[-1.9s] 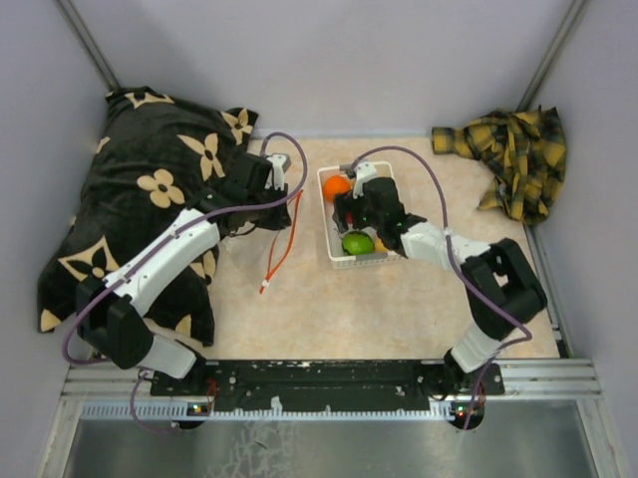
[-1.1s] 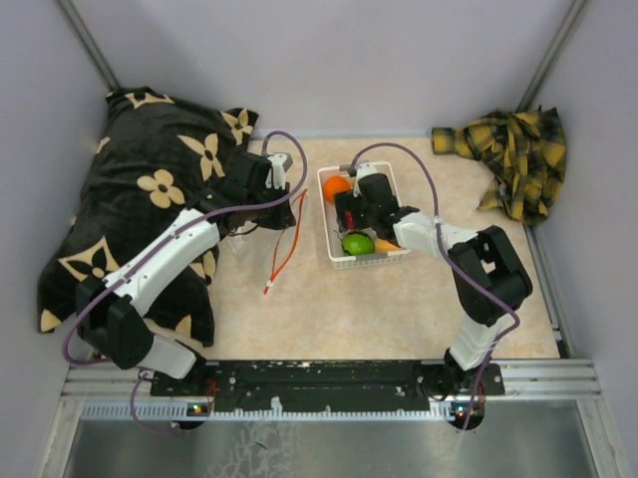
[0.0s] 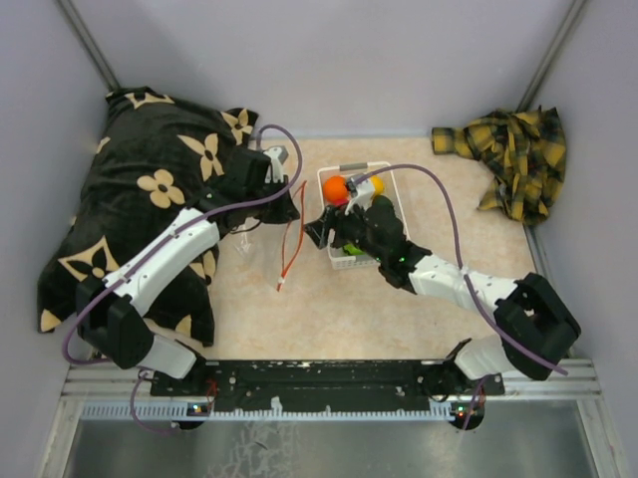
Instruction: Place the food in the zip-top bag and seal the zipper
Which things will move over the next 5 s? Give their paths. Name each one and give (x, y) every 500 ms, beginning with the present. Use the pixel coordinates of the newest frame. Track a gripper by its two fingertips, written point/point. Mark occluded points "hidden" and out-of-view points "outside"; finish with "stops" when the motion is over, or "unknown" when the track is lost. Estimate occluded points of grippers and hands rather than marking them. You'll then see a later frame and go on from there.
clear zip-top bag with orange zipper: (272, 236) (277, 233) (283, 226) (293, 229) (289, 237) (283, 242) stops
red apple: (342, 212) hidden hidden (342, 212) (342, 212) (342, 212) (342, 212) (342, 212) (344, 213) (340, 215) (320, 227)
robot's left gripper: (299, 216)/(299, 216) (300, 212)/(300, 212) (271, 200)/(271, 200) (276, 209)/(276, 209) (288, 222)/(288, 222) (289, 223)/(289, 223) (291, 224)/(291, 224) stops
robot's right gripper: (304, 226)/(322, 219) (306, 231)/(310, 229) (324, 223)/(325, 223) (333, 221)/(333, 221) (323, 226)/(335, 222) (340, 211)/(364, 202) (350, 215)/(376, 202) (337, 221)/(361, 202) (336, 222)/(358, 204) (337, 212)/(359, 192) (311, 240)/(326, 213)

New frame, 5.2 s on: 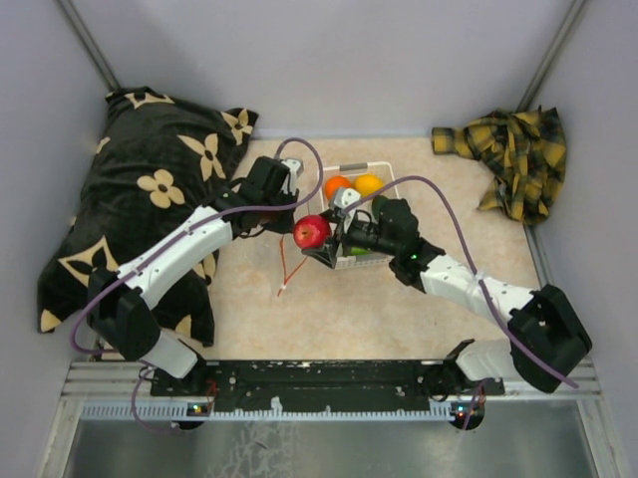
clear zip-top bag with orange zipper: (280, 243) (279, 243) (284, 241) (288, 210) (298, 209) (293, 230) (286, 242) (283, 242) (289, 239) (290, 228) (290, 215)
red apple: (311, 232) (303, 244) (305, 242) hidden (315, 228) (311, 241) (301, 253) (294, 253) (297, 251) (294, 240) (289, 227)
robot's left gripper: (294, 226)/(294, 226) (296, 228)/(296, 228) (305, 222)/(305, 222) (324, 234)/(324, 234) (316, 229)/(316, 229) (312, 228)/(312, 228) (308, 232)/(308, 232) (295, 224)/(295, 224) (295, 224)/(295, 224) (270, 198)/(270, 198) (269, 205)/(269, 205)
robot's right gripper: (302, 248)/(314, 218) (295, 261)/(303, 232) (297, 255)/(308, 228) (300, 242)/(315, 219) (301, 241)/(317, 219) (303, 246)/(319, 223) (300, 249)/(317, 223) (310, 227)/(331, 208) (321, 237)/(323, 236) (319, 207)/(320, 207) (311, 222)/(322, 217)

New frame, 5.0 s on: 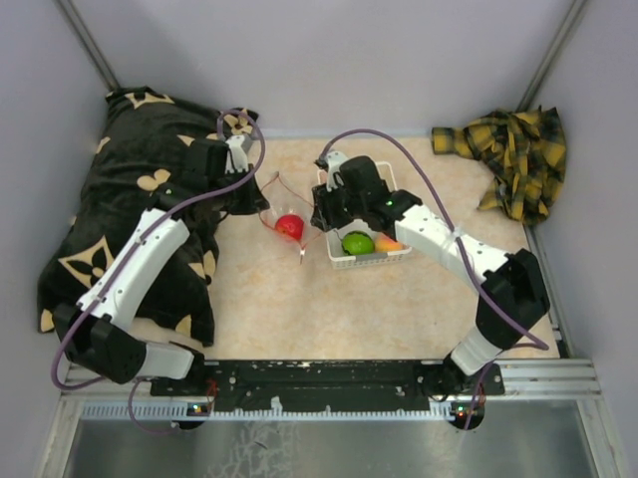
clear zip-top bag with orange zipper: (290, 215) (290, 217) (289, 218) (288, 224) (287, 226) (280, 221) (276, 219) (278, 219) stops
red apple: (289, 227) (289, 229) (289, 231) (289, 234) (289, 234) (288, 239) (280, 238) (277, 235) (282, 234) stops
orange: hidden hidden (338, 190) (337, 190) (336, 190) (339, 198) (344, 208) (348, 215) (350, 213) (342, 207) (346, 207)
robot's left gripper: (269, 206)/(269, 206) (272, 199)/(272, 199) (273, 196)/(273, 196) (291, 209)/(291, 209) (283, 212)/(283, 212) (273, 196)/(273, 196) (264, 197)/(264, 197) (280, 205)/(280, 205) (284, 196)/(284, 196) (284, 193)/(284, 193) (287, 199)/(287, 199)
robot's right gripper: (312, 222)/(322, 217) (322, 194)/(344, 181) (330, 203)/(354, 195) (331, 198)/(355, 193) (327, 190)/(352, 186) (328, 193)/(350, 189) (339, 214)/(362, 208) (338, 212)/(360, 206) (343, 216)/(366, 209) (336, 212)/(356, 199) (341, 207)/(364, 198)

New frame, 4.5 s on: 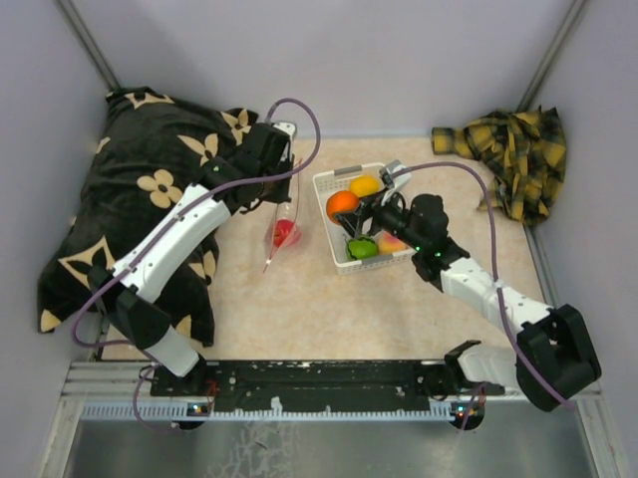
clear zip-top bag with orange zipper: (284, 216) (283, 220) (282, 222) (282, 222) (282, 222) (282, 221) (283, 220) (291, 217) (297, 217) stops
orange: (342, 206) (347, 207) (352, 216) (354, 218) (354, 217) (348, 205) (311, 223) (303, 222) (309, 217) (307, 214) (309, 210)
robot's left gripper: (286, 192)/(286, 192) (286, 199)/(286, 199) (284, 203)/(284, 203) (284, 203)/(284, 203) (285, 204)/(285, 204) (285, 201)/(285, 201) (288, 200)/(288, 200) (294, 198)/(294, 198) (291, 196)/(291, 196) (299, 202)/(299, 202) (296, 204)/(296, 204)
robot's right gripper: (336, 212)/(356, 199) (341, 207)/(364, 199) (344, 219)/(366, 212) (341, 220)/(367, 212) (341, 219)/(364, 211) (335, 205)/(358, 193) (298, 236)/(313, 212) (277, 238)/(290, 211) (301, 223)/(320, 205) (294, 221)/(312, 204) (298, 214)/(316, 205)

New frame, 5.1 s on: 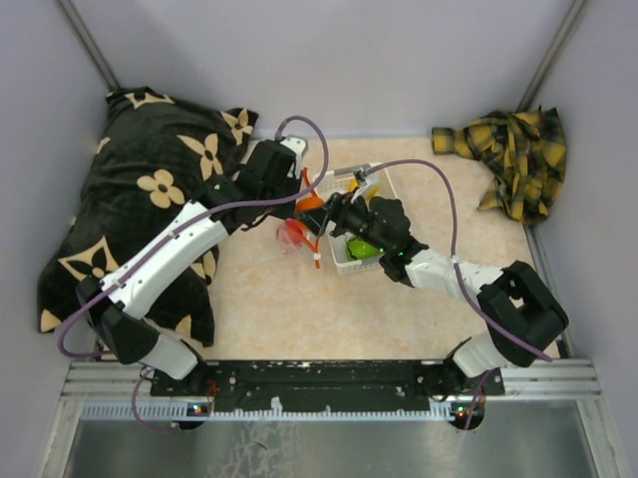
clear zip-top bag with orange zipper: (300, 220) (300, 219) (301, 219) (301, 218) (297, 217) (295, 216) (298, 210) (297, 206) (272, 207) (282, 219) (281, 221)
red apple: (290, 234) hidden hidden hidden hidden hidden hidden hidden (254, 221) (290, 235) (283, 233)
orange: (309, 209) (306, 217) (303, 225) (300, 232) (296, 233) (295, 234) (304, 231) (306, 230) (266, 229) (285, 244) (281, 243)
robot's left gripper: (294, 206)/(294, 206) (299, 200)/(299, 200) (301, 204)/(301, 204) (301, 205)/(301, 205) (288, 203)/(288, 203) (289, 202)/(289, 202) (281, 196)/(281, 196) (269, 193)/(269, 193) (267, 182)/(267, 182) (268, 193)/(268, 193) (271, 196)/(271, 196)
robot's right gripper: (298, 212)/(316, 207) (292, 219)/(312, 212) (291, 215)/(314, 207) (289, 218)/(316, 208) (294, 219)/(321, 205) (301, 218)/(319, 210) (316, 197)/(316, 197) (314, 196)/(317, 195) (315, 199)/(326, 192) (354, 198)/(371, 190) (369, 212)/(386, 204)

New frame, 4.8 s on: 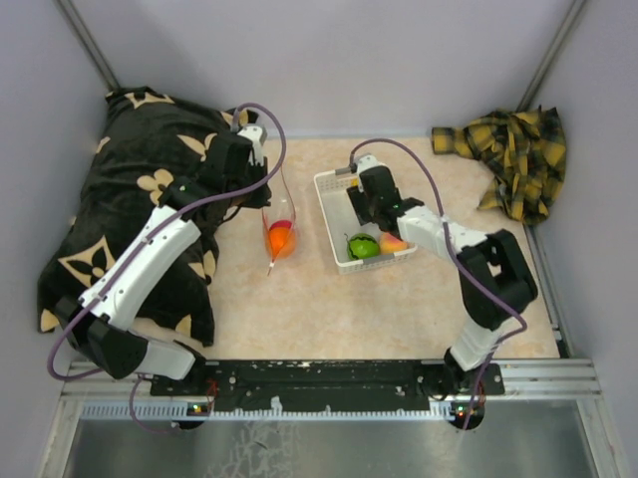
dark green avocado: hidden hidden hidden hidden (363, 198) (342, 200) (301, 214) (290, 220) (290, 225) (290, 231) (290, 236)
robot's left gripper: (270, 194)/(270, 194) (272, 198)/(272, 198) (273, 198)/(273, 198) (273, 198)/(273, 198) (275, 199)/(275, 199) (276, 199)/(276, 199) (277, 200)/(277, 200) (278, 201)/(278, 201) (282, 202)/(282, 202) (286, 204)/(286, 204) (287, 205)/(287, 205)
robot's right gripper: (364, 211)/(381, 204) (372, 209)/(390, 200) (369, 214)/(391, 204) (371, 213)/(390, 206) (355, 190)/(377, 183) (330, 198)/(349, 192) (282, 215)/(294, 206) (275, 215)/(283, 206) (283, 223)/(294, 215) (281, 219)/(296, 212) (278, 221)/(299, 212)

